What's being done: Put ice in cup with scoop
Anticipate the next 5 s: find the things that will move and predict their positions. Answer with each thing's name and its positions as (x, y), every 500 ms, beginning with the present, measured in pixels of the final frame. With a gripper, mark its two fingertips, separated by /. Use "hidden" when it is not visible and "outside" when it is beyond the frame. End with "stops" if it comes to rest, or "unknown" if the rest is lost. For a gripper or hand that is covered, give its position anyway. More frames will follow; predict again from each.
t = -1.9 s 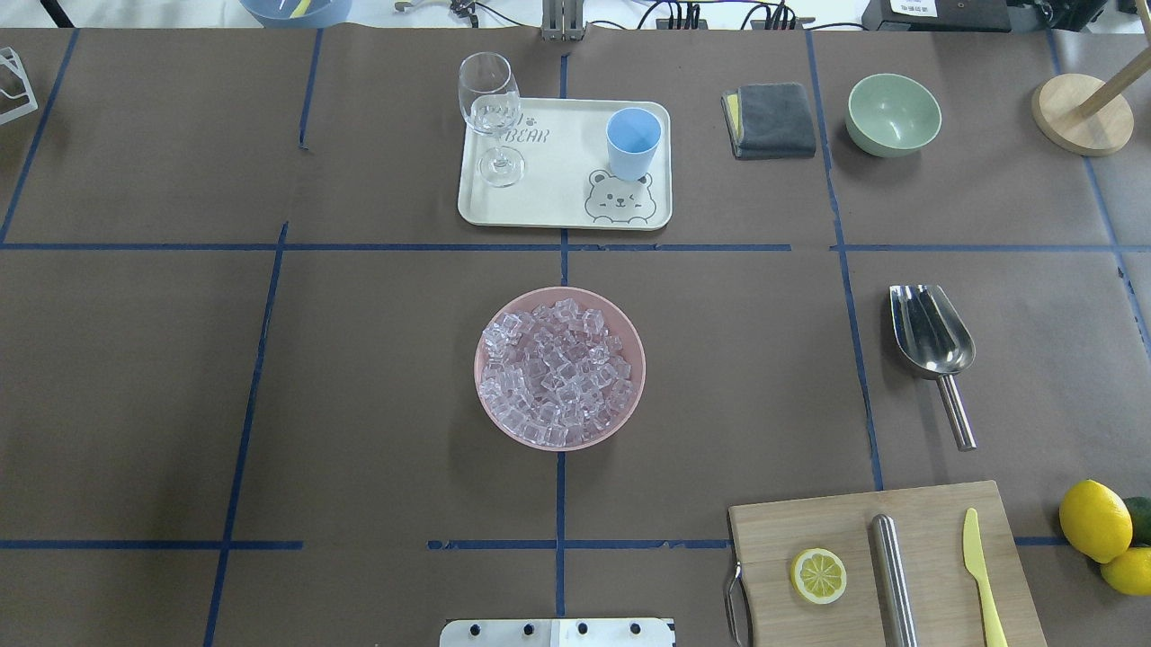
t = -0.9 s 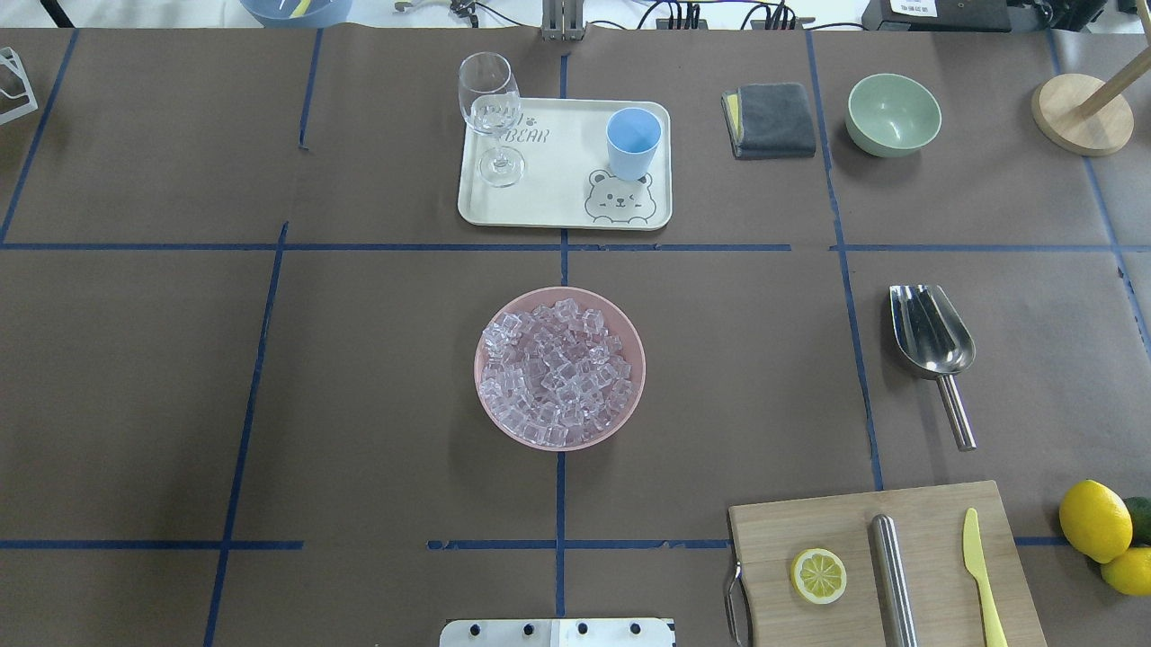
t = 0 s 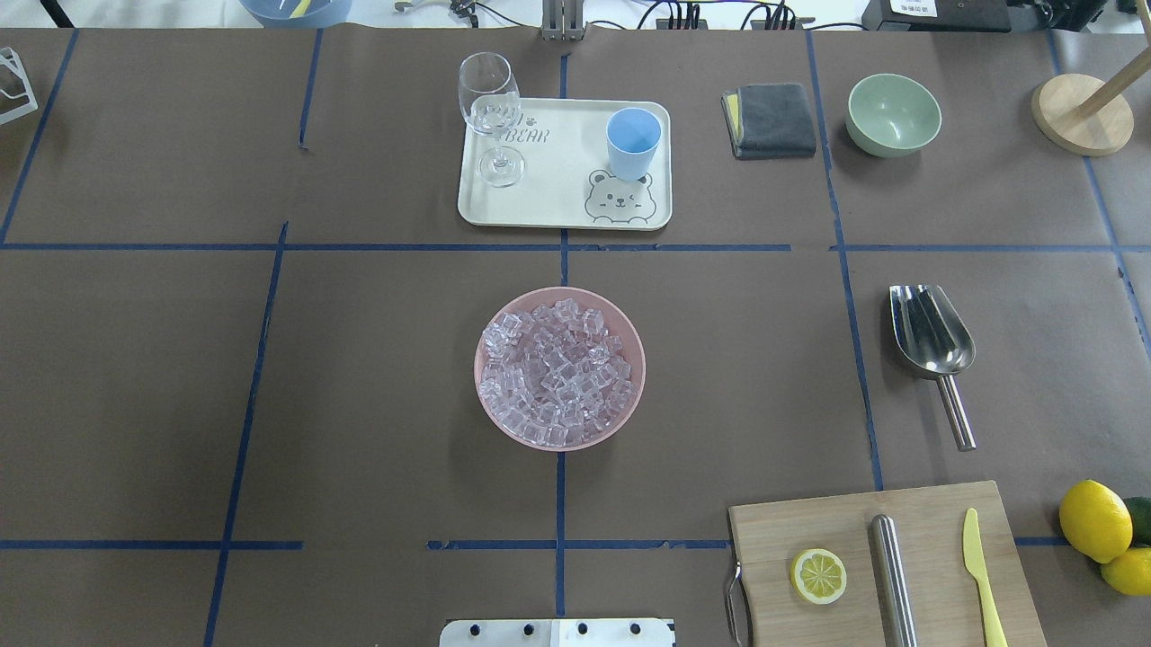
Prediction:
robot's left gripper: outside outside outside/(40, 142) (219, 187)/(234, 248) (352, 258)/(366, 316) (410, 327)/(415, 388) (463, 367)/(467, 431) (479, 357)/(483, 423) (477, 347)/(482, 412) stops
robot's right gripper: outside outside outside outside outside outside outside outside (1127, 265)/outside (1029, 324)/(1100, 314) (961, 385)/(1032, 382)

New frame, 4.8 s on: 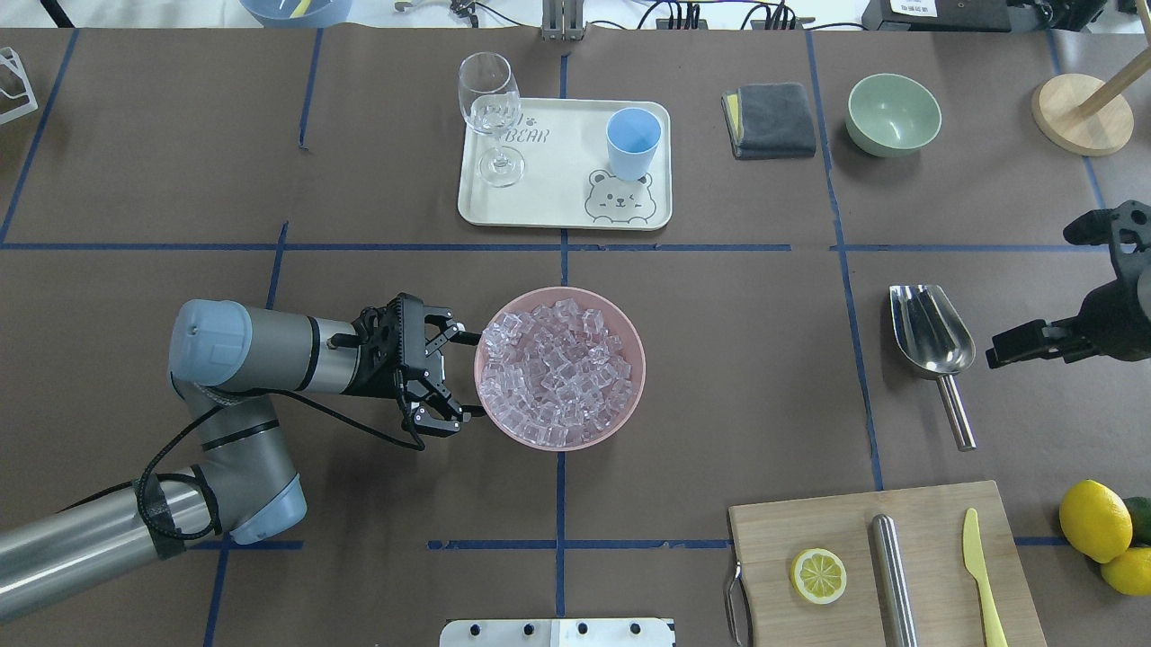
metal ice scoop: (935, 350) (935, 350) (935, 350) (934, 348) (925, 323) (914, 299) (869, 287) (815, 296) (749, 327) (695, 355) (644, 381)
robot's right gripper: (988, 362)/(1059, 357) (939, 404)/(1010, 401) (923, 426)/(988, 422) (917, 430)/(969, 425) (937, 414)/(953, 412) (936, 384)/(951, 379) (926, 360)/(936, 349) (895, 365)/(904, 352) (844, 388)/(852, 372) (798, 403)/(808, 384) (755, 426)/(764, 406)

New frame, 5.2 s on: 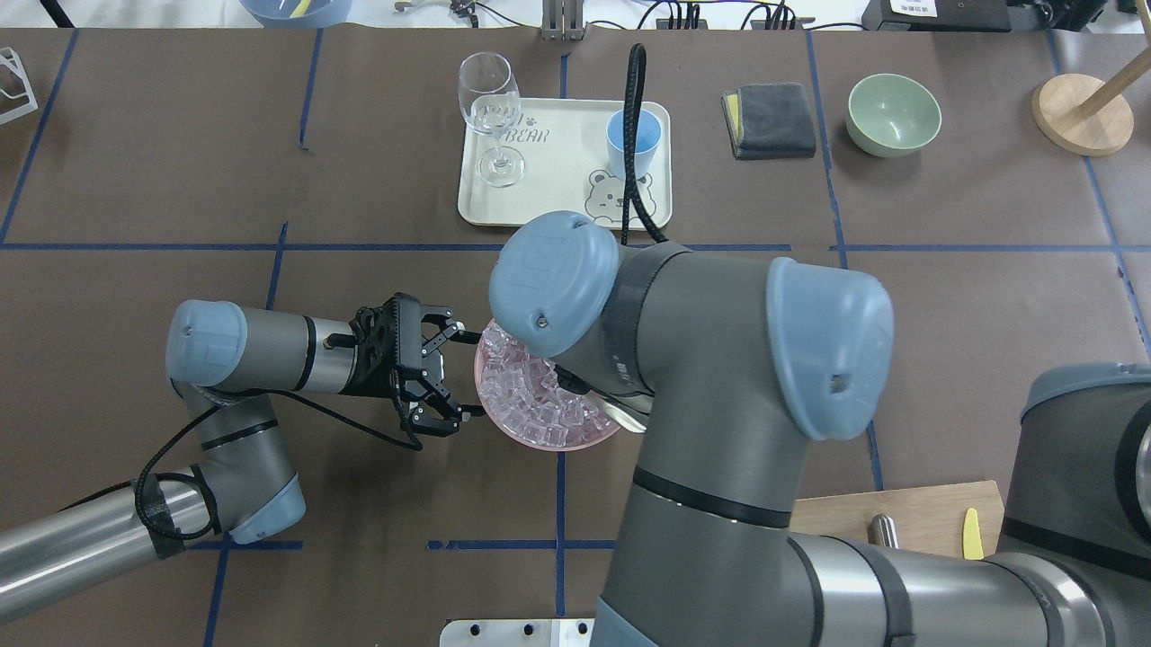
metal ice scoop: (622, 392) hidden hidden hidden hidden hidden hidden hidden hidden (558, 379) (559, 368)
robot's right gripper: (746, 439)/(754, 420) (734, 453)/(742, 434) (725, 468)/(732, 449) (703, 458)/(710, 440) (714, 443)/(722, 424) (706, 434)/(714, 416) (672, 425)/(679, 407) (658, 421)/(665, 404) (649, 423)/(656, 406) (659, 425)/(666, 409) (681, 424)/(688, 408)

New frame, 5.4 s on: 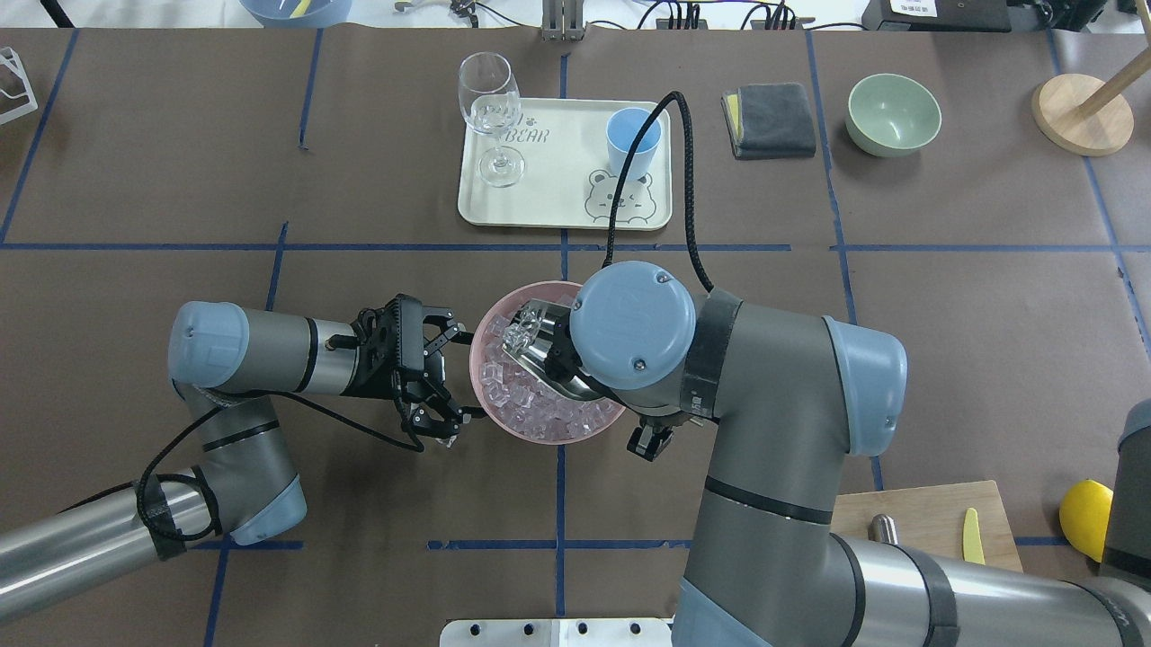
metal ice scoop: (561, 358) (588, 277) (654, 182) (697, 128) (707, 117) hidden hidden hidden hidden hidden hidden
robot's right gripper: (674, 418)/(682, 401) (672, 374)/(684, 360) (719, 282)/(734, 272) (769, 216)/(782, 205) (790, 184)/(801, 172) (802, 178)/(812, 164) (807, 171)/(817, 157) (805, 169)/(815, 155) (805, 169)/(815, 155) (806, 170)/(815, 156) (831, 175)/(841, 161)

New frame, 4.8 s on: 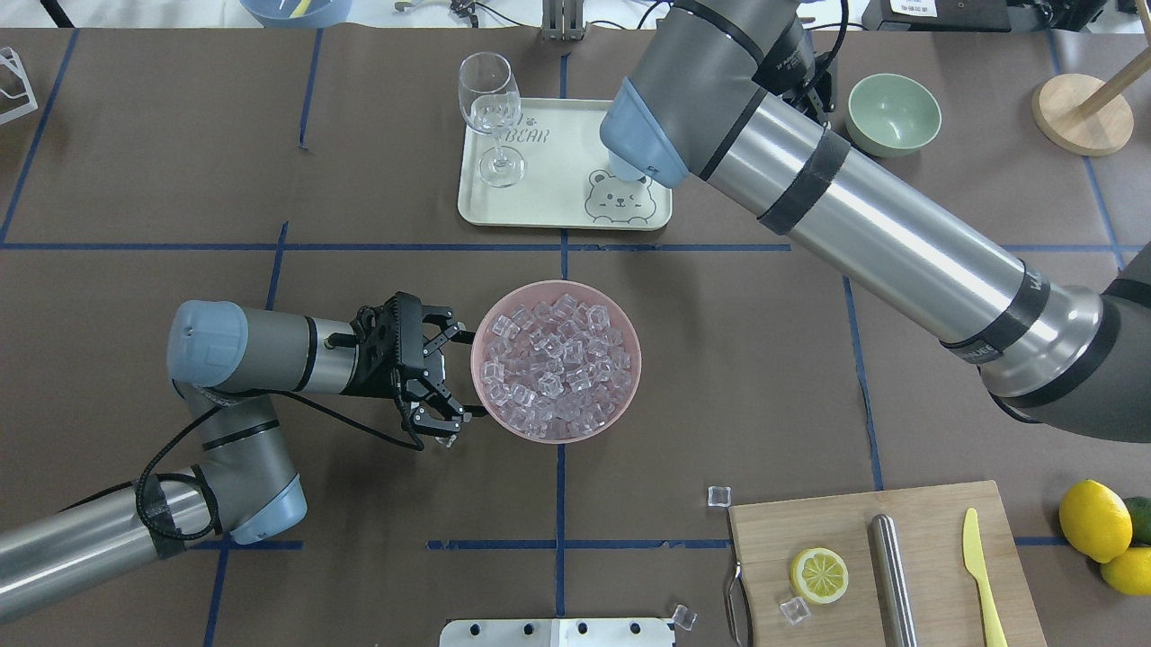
metal ice scoop: hidden (811, 135) (874, 166) (940, 212) (943, 268) (926, 324) (902, 346) stops
robot's left gripper: (479, 346)/(484, 411) (479, 346)/(484, 412) (478, 346)/(483, 412) (471, 340)/(476, 405) (470, 339)/(475, 404) (470, 339)/(475, 404) (470, 339)/(475, 404) (470, 340)/(475, 405) (466, 331)/(472, 396) (447, 317)/(453, 382) (401, 288)/(406, 351)
robot's right gripper: (815, 174)/(825, 160) (861, 189)/(874, 177) (949, 258)/(966, 248) (991, 321)/(1011, 314) (973, 368)/(992, 366) (917, 421)/(935, 421) (893, 440)/(911, 441) (875, 435)/(925, 439) (891, 370)/(962, 373) (1002, 305)/(1075, 293) outside

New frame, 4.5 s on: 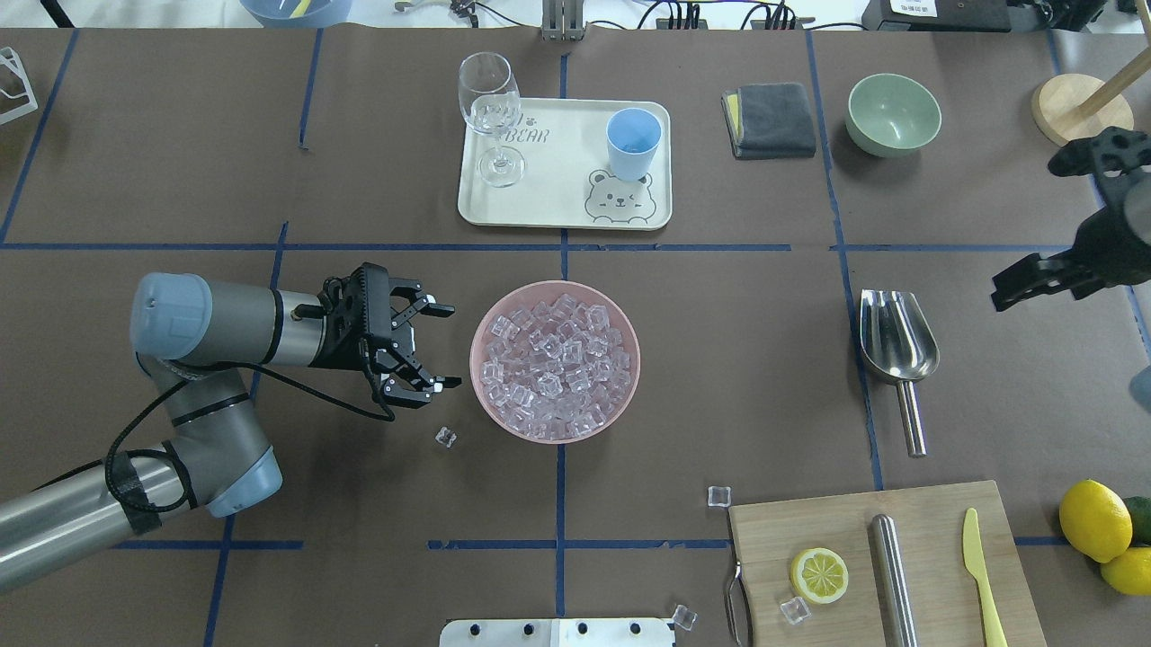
robot's left gripper: (448, 317)/(454, 382) (402, 289)/(407, 352) (323, 214)/(337, 272) (189, 142)/(225, 190) outside/(6, 122) outside outside outside outside stops
robot's right gripper: (999, 306)/(1071, 295) outside outside outside outside outside outside outside outside outside outside

